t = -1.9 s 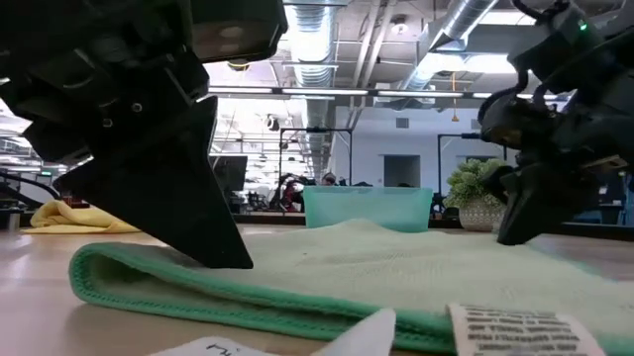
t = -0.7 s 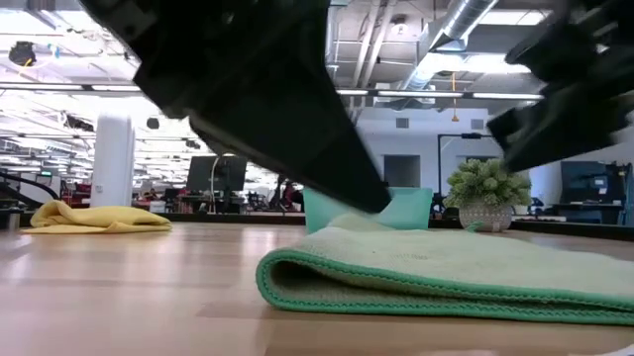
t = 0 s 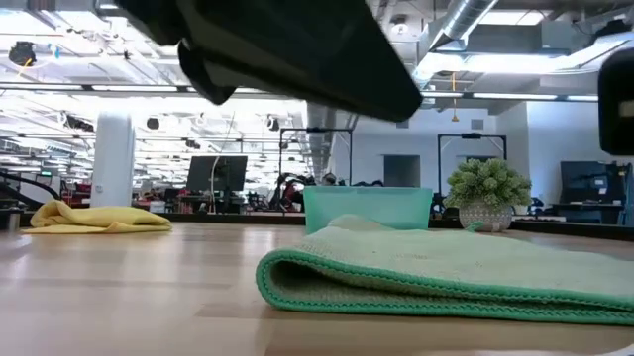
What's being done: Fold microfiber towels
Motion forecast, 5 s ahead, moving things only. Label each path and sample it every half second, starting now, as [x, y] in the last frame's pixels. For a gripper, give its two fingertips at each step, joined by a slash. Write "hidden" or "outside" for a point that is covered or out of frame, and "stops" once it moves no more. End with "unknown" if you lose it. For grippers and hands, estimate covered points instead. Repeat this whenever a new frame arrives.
green microfiber towel: [461, 269] [459, 270] [459, 270] [460, 269] [467, 267] [473, 269] [480, 271] [482, 271] [486, 273] [480, 275] [481, 275]
robot's left gripper: [414, 113]/[414, 113] [418, 107]/[418, 107] [418, 107]/[418, 107] [417, 108]/[417, 108] [415, 113]/[415, 113] [377, 151]/[377, 151] [377, 151]/[377, 151] [403, 194]/[403, 194] [429, 211]/[429, 211] [357, 266]/[357, 266] [425, 140]/[425, 140]

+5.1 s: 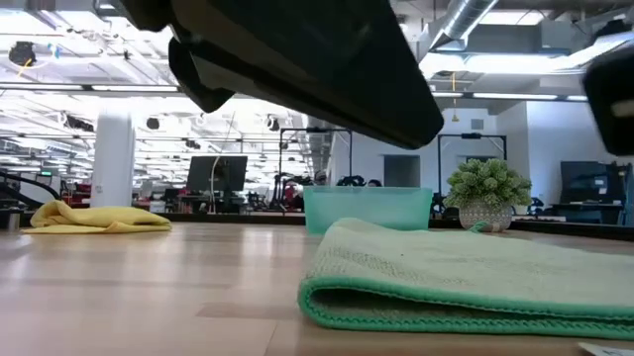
green microfiber towel: [481, 275] [498, 283] [514, 291] [520, 298] [527, 296] [531, 292] [534, 288] [535, 279] [535, 277] [535, 275] [535, 271]
robot's left gripper: [429, 131]/[429, 131] [523, 135]/[534, 133] [542, 152]/outside [461, 223]/[511, 279] [474, 207]/[532, 255] [519, 197]/[621, 288] [578, 263]/outside [588, 354]/outside [608, 332]/outside [570, 284]/[610, 341] outside

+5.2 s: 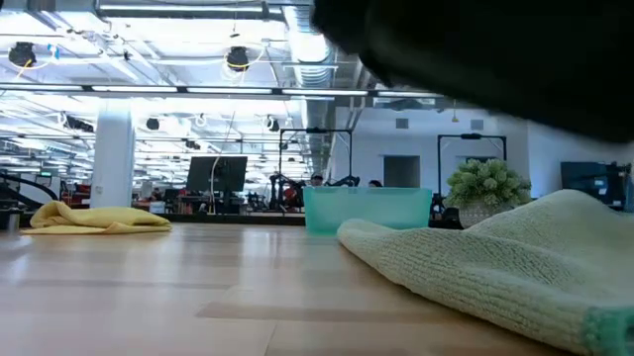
green microfiber towel: [535, 269] [535, 269] [536, 269] [538, 270] [540, 256] [529, 223] [481, 220] [464, 235] [459, 235] [466, 233] [466, 233]
robot's left gripper: outside [602, 283]/outside [561, 213]/[614, 261] [558, 312]/outside outside outside [369, 121]/[369, 121] [324, 187]/[324, 187] [326, 195]/[326, 195] [299, 190]/[314, 200] [387, 183]/[408, 189]
robot's right gripper: outside outside outside outside outside outside [518, 156]/[517, 155] [473, 200]/[472, 199] [466, 212]/[465, 211] [472, 218]/[471, 217] [470, 217]/[470, 216]

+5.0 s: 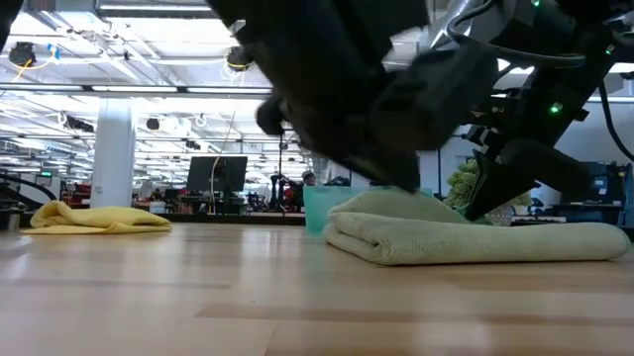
green microfiber towel: [466, 233] [464, 238] [462, 236] [466, 241] [470, 242] [472, 242] stops
robot's left gripper: [387, 183]/[408, 189] [391, 240]/[409, 246] [350, 185]/[364, 191] [326, 201]/[340, 207] [357, 167]/[370, 173] [317, 212]/[329, 219] [329, 174]/[341, 182] [292, 213]/[292, 213] [318, 183]/[318, 183] [331, 236]/[331, 236] [354, 187]/[354, 187]
robot's right gripper: [470, 217]/[470, 216] [496, 196]/[489, 188] [530, 186]/[518, 188] [562, 256]/[557, 255] [496, 177]/[494, 177] [469, 234]/[469, 234] [463, 158]/[463, 158] [458, 235]/[457, 235] [452, 199]/[451, 198] [463, 239]/[463, 239] [468, 199]/[467, 199]

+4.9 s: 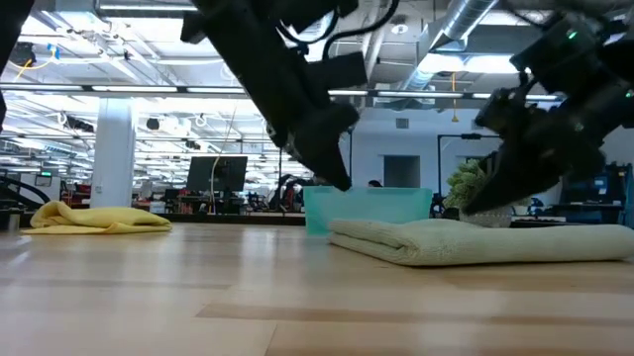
green microfiber towel: [477, 241] [477, 241] [477, 242] [487, 237] [502, 227] [509, 207] [505, 190] [497, 209] [477, 218] [455, 225] [451, 226]
robot's left gripper: [345, 189]/[345, 189] [384, 237]/[384, 237] [399, 219]/[399, 219] [374, 240]/[374, 240] [393, 224]/[393, 224] [429, 257]/[429, 257] [451, 252]/[451, 252] [374, 226]/[374, 226] [344, 183]/[344, 183] [333, 247]/[333, 247] [336, 251]/[336, 251]
robot's right gripper: [467, 214]/[466, 214] [540, 178]/[509, 179] [523, 238]/[475, 214] [516, 261]/[488, 247] [588, 199]/[574, 198] [602, 127]/[589, 130] [486, 114]/[482, 115] [498, 138]/[494, 140] [445, 150]/[441, 152] [404, 219]/[400, 221] [410, 206]/[407, 208]

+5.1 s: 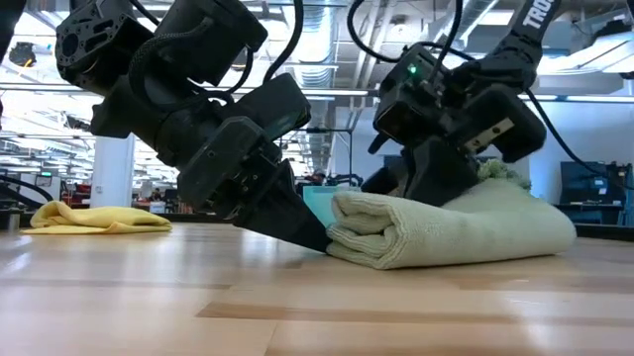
green microfiber towel: [451, 226] [443, 225] [445, 227] [438, 228] [432, 229] [434, 229] stops
robot's left gripper: [336, 250]/[336, 250] [335, 231]/[335, 231] [346, 103]/[346, 103] [328, 225]/[328, 225] [347, 200]/[347, 200] [369, 171]/[369, 171] [386, 146]/[386, 146] [347, 206]/[347, 206] [335, 215]/[335, 215] [357, 186]/[357, 186] [370, 191]/[370, 191]
robot's right gripper: [406, 215]/[404, 216] [391, 217]/[387, 219] [403, 218]/[389, 225] [399, 214]/[378, 226] [453, 135]/[433, 146] [461, 204]/[460, 205] [446, 191]/[445, 192] [462, 189]/[460, 189] [476, 232]/[474, 232] [467, 199]/[465, 200] [479, 194]/[477, 195]

